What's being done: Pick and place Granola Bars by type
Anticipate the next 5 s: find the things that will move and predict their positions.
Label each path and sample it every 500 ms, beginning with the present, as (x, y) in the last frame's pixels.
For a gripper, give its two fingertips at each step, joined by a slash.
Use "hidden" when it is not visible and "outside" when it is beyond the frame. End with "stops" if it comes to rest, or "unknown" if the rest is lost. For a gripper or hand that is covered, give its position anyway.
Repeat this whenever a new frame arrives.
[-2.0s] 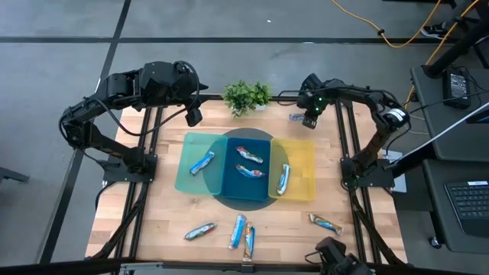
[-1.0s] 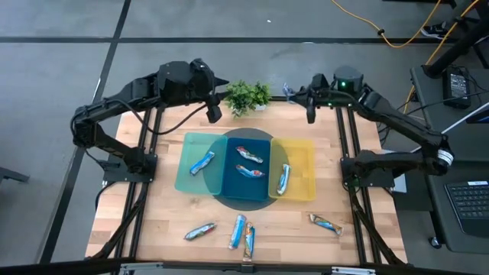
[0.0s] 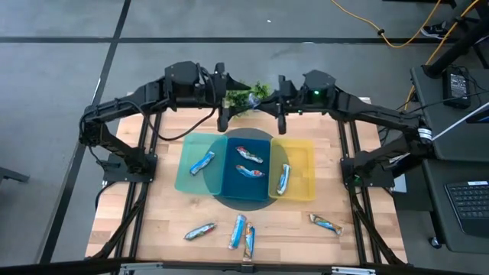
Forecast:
blue and purple granola bar: (254, 101) (242, 105) (242, 105) (242, 108) (242, 111) (241, 113) (231, 118) hidden hidden hidden hidden
robot's left gripper: (251, 89)/(252, 106) (252, 95)/(253, 113) (251, 100)/(252, 110) (251, 105)/(251, 106) (250, 107)/(250, 107) (250, 108)/(250, 108) (235, 117)/(235, 117) (207, 117)/(207, 118) (211, 136)/(211, 136) (211, 138)/(211, 138) (207, 144)/(207, 144)
robot's right gripper: (254, 106)/(254, 105) (244, 108)/(244, 107) (244, 108)/(244, 106) (244, 111)/(244, 109) (245, 116)/(244, 108) (265, 95)/(269, 81) (282, 105)/(286, 94) (289, 113)/(292, 104) (296, 113)/(300, 104) stops

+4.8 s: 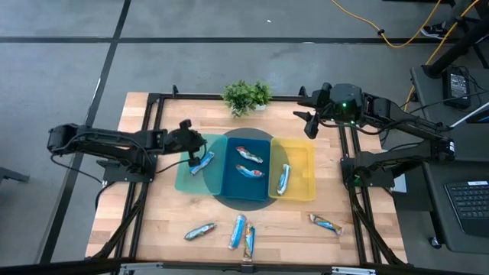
robot's left gripper: (207, 141)/(207, 142) (204, 150)/(204, 151) (204, 167)/(204, 170) (205, 159)/(204, 168) (204, 182)/(201, 191) (193, 218)/(189, 227) (191, 225)/(190, 235) (193, 226)/(192, 239) (194, 229)/(193, 242) (195, 228)/(195, 240) (194, 231)/(194, 235)

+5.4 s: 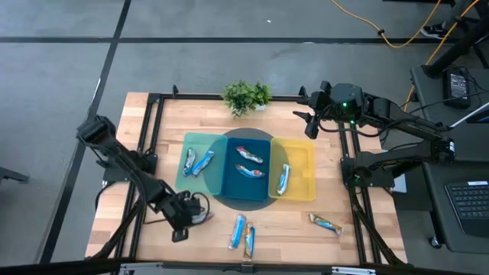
blue and red granola bar: (198, 220) (209, 187) (215, 170) (230, 156) (243, 137) (244, 134) (246, 143) (248, 152) (250, 160) stops
robot's left gripper: (194, 225)/(194, 225) (205, 192)/(205, 192) (210, 176)/(210, 176) (224, 160)/(223, 161) (237, 140)/(237, 140) (236, 138)/(236, 139) (241, 146)/(240, 147) (244, 156)/(244, 157) (244, 164)/(244, 164) (245, 163)/(244, 164) (243, 158)/(241, 164)

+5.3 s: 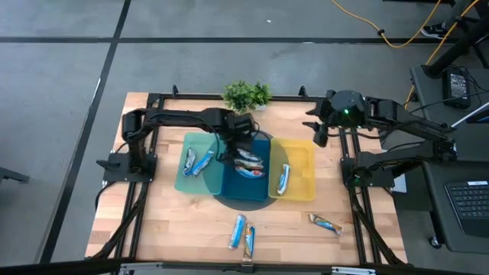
blue and orange granola bar: (325, 224) (325, 224) (325, 224) (325, 224) (325, 224) (325, 224) (325, 224) (325, 224) (325, 225) (316, 196) (315, 172)
robot's left gripper: (243, 149)/(240, 155) (241, 133)/(239, 139) (239, 128)/(238, 135) (242, 123)/(241, 130) stops
robot's right gripper: (303, 124)/(306, 115) (319, 158)/(321, 151) (326, 202)/(327, 196) (325, 228)/(327, 221) (328, 228)/(336, 217) (325, 228)/(332, 218) (326, 226)/(332, 218) (329, 225)/(331, 223) (325, 225)/(326, 223) (316, 200)/(317, 199) (318, 175)/(318, 173)

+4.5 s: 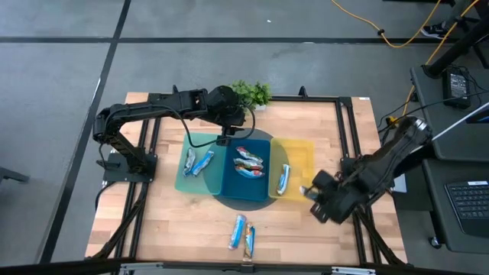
blue and orange granola bar: (316, 196) (315, 172) (309, 154) (300, 151) (292, 151) (287, 154) stops
robot's left gripper: (245, 122)/(244, 129) (245, 123)/(244, 130) (244, 124)/(243, 132) (244, 125)/(243, 132) (244, 123)/(243, 131) (245, 123)/(244, 130) (245, 123)/(244, 130) (245, 123)/(244, 130) (245, 122)/(244, 130) (243, 130)/(242, 138) (247, 165)/(248, 174)
robot's right gripper: (316, 200)/(317, 199) (318, 175)/(318, 173) (309, 157)/(310, 155) (303, 155)/(304, 153) (294, 156)/(294, 154) (290, 156)/(291, 155) (289, 157)/(290, 155) (289, 157)/(290, 154) (290, 158)/(291, 153) (293, 142)/(295, 137) (285, 134)/(286, 127)

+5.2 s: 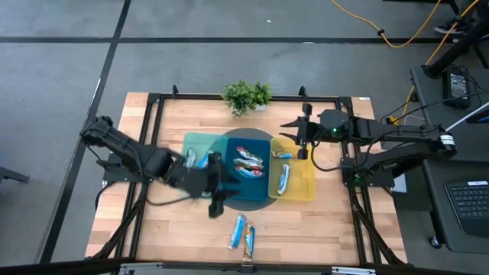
light blue granola bar: (238, 231) (238, 231) (238, 231) hidden hidden hidden hidden hidden (235, 199) (237, 189) (241, 177)
robot's left gripper: (242, 181)/(243, 190) (219, 218)/(219, 227) (222, 222)/(224, 234) (239, 232)/(246, 246) (234, 232)/(242, 246) (231, 228)/(238, 242) (230, 230)/(234, 236) (234, 234)/(235, 236) (234, 205)/(235, 206) (234, 197)/(234, 198) (239, 175)/(239, 176)
robot's right gripper: (280, 133)/(281, 127) (278, 138)/(278, 131) (277, 137)/(277, 130) (278, 140)/(277, 133) stops

